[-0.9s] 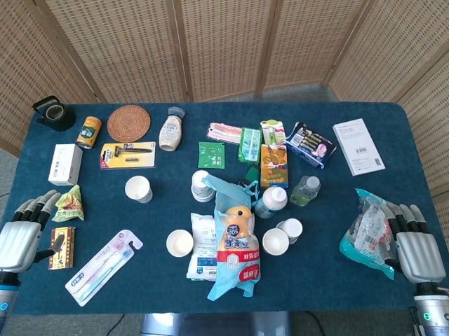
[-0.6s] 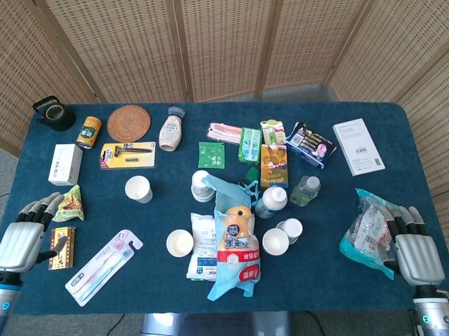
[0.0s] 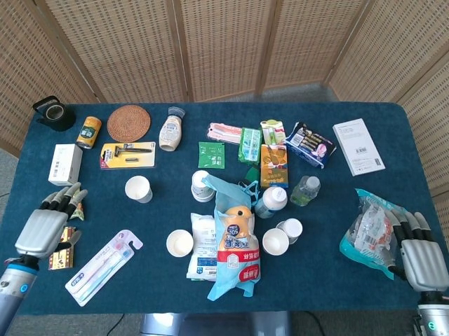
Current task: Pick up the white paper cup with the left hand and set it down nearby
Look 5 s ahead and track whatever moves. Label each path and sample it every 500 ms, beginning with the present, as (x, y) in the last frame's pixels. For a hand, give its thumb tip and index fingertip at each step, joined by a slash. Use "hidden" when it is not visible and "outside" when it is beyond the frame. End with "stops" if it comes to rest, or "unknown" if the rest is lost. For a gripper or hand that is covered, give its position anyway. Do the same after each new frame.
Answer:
white paper cup: (140, 190) (140, 190) (140, 190) (141, 191) (142, 192) (141, 192) (144, 192) (157, 193) (162, 194) stops
left robot hand: (79, 232)/(86, 191) (108, 217)/(120, 179) (132, 209)/(143, 174) (145, 206)/(154, 170) (145, 204)/(154, 172) (143, 202)/(154, 176) (145, 203)/(159, 183) (157, 205)/(173, 188) (161, 206)/(184, 183) (148, 204)/(164, 175) (141, 208)/(153, 177)
right robot hand: (384, 251)/(387, 211) (388, 249)/(391, 209) (390, 247)/(393, 207) (392, 248)/(396, 208) (392, 248)/(396, 208) (393, 249)/(397, 210) (395, 250)/(400, 211) (398, 252)/(403, 213) (398, 253)/(404, 214) (394, 253)/(399, 214) (392, 252)/(397, 214)

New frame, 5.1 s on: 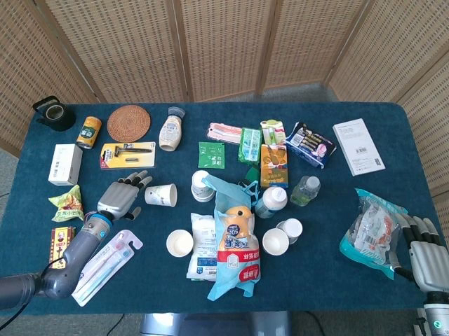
white paper cup: (161, 195) (162, 196) (162, 197) (162, 199) (161, 194) (155, 190) (147, 191) (152, 200) (157, 205) stops
left robot hand: (140, 209)/(152, 178) (147, 209)/(159, 180) (151, 209)/(162, 184) (150, 207)/(159, 186) (149, 202)/(158, 181) (144, 199)/(156, 177) (136, 198)/(152, 178) (142, 208)/(163, 189) (146, 212)/(170, 187) (138, 209)/(159, 177) (99, 209)/(109, 172)
right robot hand: (391, 252)/(396, 214) (394, 254)/(400, 215) (395, 255)/(401, 216) (395, 255)/(401, 216) (395, 255)/(402, 216) (393, 254)/(400, 216) (392, 253)/(398, 216) (394, 254)/(400, 216) (396, 255)/(403, 218) (397, 251)/(404, 213) (403, 237)/(411, 198)

